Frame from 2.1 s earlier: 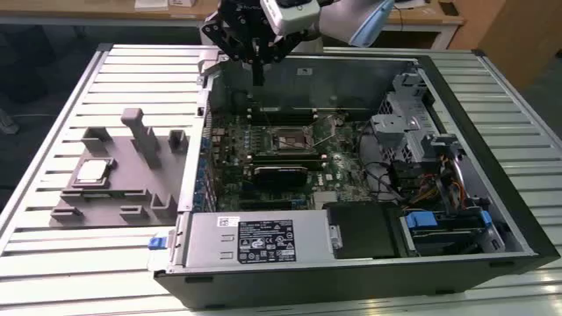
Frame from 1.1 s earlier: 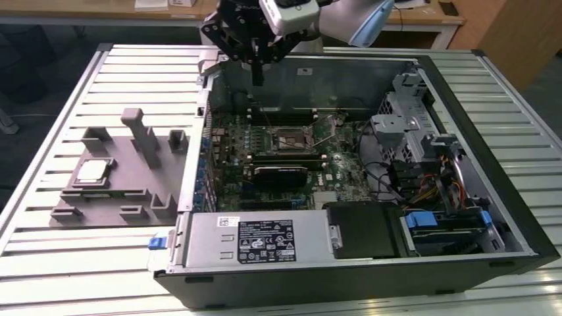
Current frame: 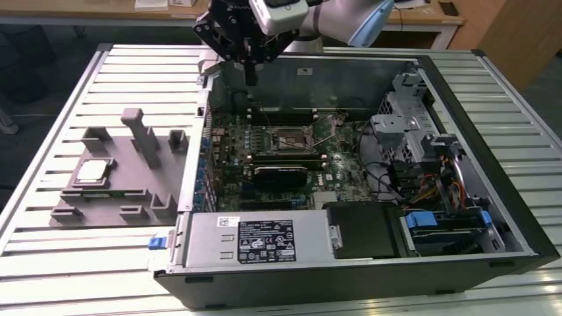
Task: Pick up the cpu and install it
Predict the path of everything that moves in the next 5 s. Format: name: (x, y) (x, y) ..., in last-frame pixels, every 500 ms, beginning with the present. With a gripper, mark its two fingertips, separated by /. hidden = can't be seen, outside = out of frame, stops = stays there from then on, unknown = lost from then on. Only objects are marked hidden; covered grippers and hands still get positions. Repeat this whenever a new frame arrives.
gripper: (252, 82)/(251, 82) (249, 82)/(248, 82) (245, 82)/(244, 82) (241, 82)/(240, 82) (236, 82)/(236, 82) (232, 82)/(231, 82) (227, 82)/(227, 82) (223, 82)/(223, 82) (218, 82)/(218, 82) (214, 82)/(213, 82) (209, 82)/(209, 82)

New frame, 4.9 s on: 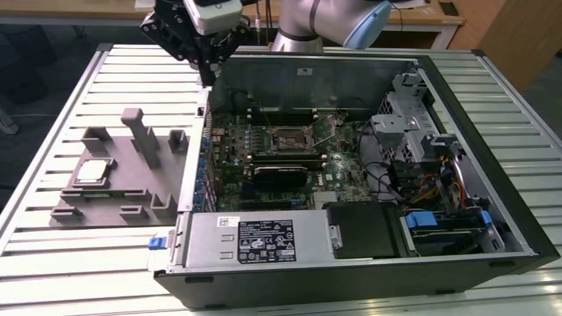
gripper: (210, 82)/(210, 82) (205, 82)/(205, 82) (200, 82)/(200, 82) (195, 82)/(195, 82) (191, 82)/(191, 82) (186, 82)/(185, 82) (180, 82)/(180, 82) (174, 82)/(174, 82) (168, 82)/(168, 82) (164, 83)/(164, 83) (160, 83)/(159, 83)

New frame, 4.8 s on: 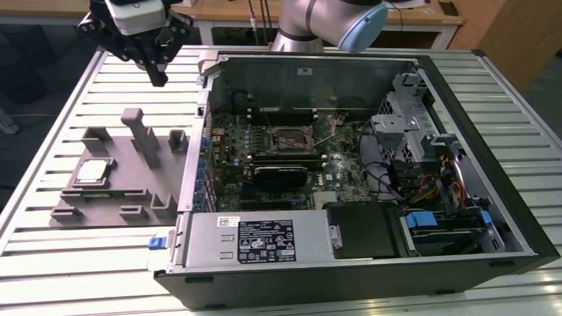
gripper: (161, 83)/(161, 83) (157, 83)/(157, 83) (154, 84)/(153, 84) (151, 84)/(150, 84) (148, 85)/(147, 85) (144, 85)/(144, 85) (141, 85)/(141, 85) (138, 86)/(137, 86) (134, 86)/(134, 86) (130, 87)/(130, 87) (127, 88)/(127, 88)

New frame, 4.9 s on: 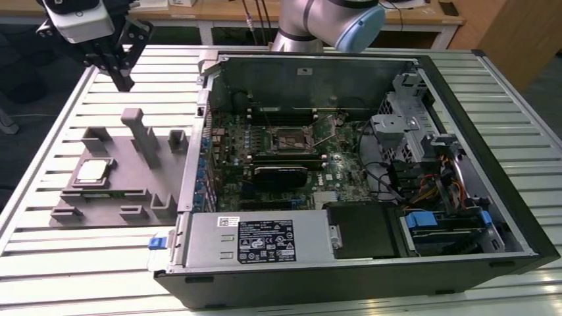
gripper: (128, 88)/(127, 88) (125, 89)/(125, 89) (123, 91)/(123, 91) (121, 92)/(120, 92) (119, 94)/(119, 94) (118, 95)/(117, 95) (116, 97)/(116, 97) (115, 98)/(115, 98) (114, 100)/(113, 100) (111, 102)/(111, 102) (108, 104)/(107, 104)

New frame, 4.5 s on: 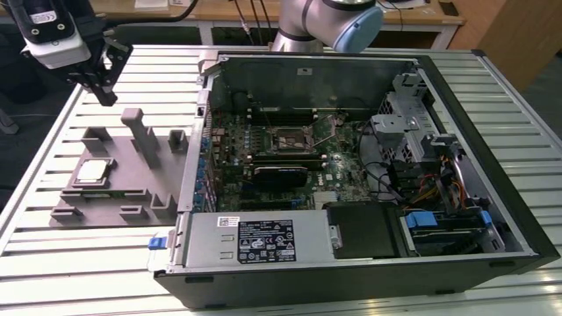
gripper: (111, 102)/(111, 102) (108, 104)/(107, 104) (105, 106)/(104, 106) (102, 108)/(102, 108) (100, 111)/(99, 111) (96, 113)/(95, 113) (92, 115)/(92, 115) (90, 118)/(90, 118) (88, 120)/(87, 120) stops

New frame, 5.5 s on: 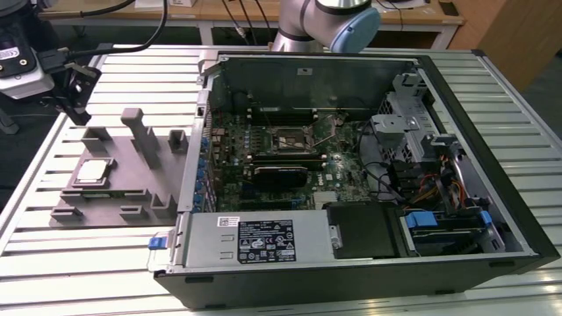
gripper: (85, 121)/(85, 121) (84, 122)/(84, 122) (82, 124)/(82, 124) (80, 125)/(79, 125) (78, 127)/(78, 127) (77, 129)/(77, 129) (76, 131)/(76, 131) (76, 133)/(75, 133) (76, 135)/(76, 135) stops

